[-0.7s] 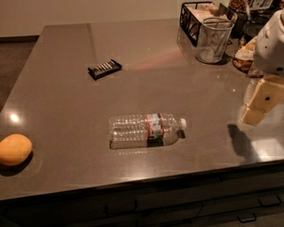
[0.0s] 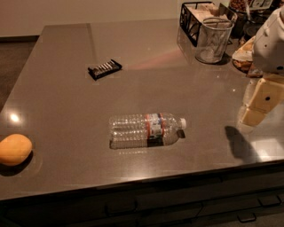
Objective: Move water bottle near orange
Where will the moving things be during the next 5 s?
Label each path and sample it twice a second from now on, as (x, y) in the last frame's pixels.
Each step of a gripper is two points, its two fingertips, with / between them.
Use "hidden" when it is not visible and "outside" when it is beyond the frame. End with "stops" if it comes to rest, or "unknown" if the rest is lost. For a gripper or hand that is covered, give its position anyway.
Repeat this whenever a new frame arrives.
clear plastic water bottle: (146, 127) (146, 127) (146, 127) (146, 127) (146, 127) (146, 127) (146, 127) (144, 125) (136, 121) (123, 121) (107, 125)
robot gripper: (244, 130)/(233, 58) (226, 142)/(209, 67) (203, 145)/(186, 73) (183, 145)/(169, 77) (174, 146)/(160, 81) (168, 149)/(152, 86) (166, 153)/(148, 92) (158, 143)/(146, 104) (148, 133)/(141, 107) (136, 131)/(130, 106) (120, 134)/(115, 110)

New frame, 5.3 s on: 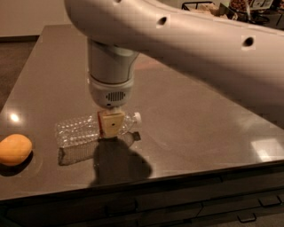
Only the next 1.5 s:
clear plastic water bottle: (96, 128) (89, 130) (82, 133) (77, 135)
robot gripper: (110, 137)/(104, 112) (103, 141)/(98, 114) (96, 145)/(91, 116) (91, 148)/(87, 117)

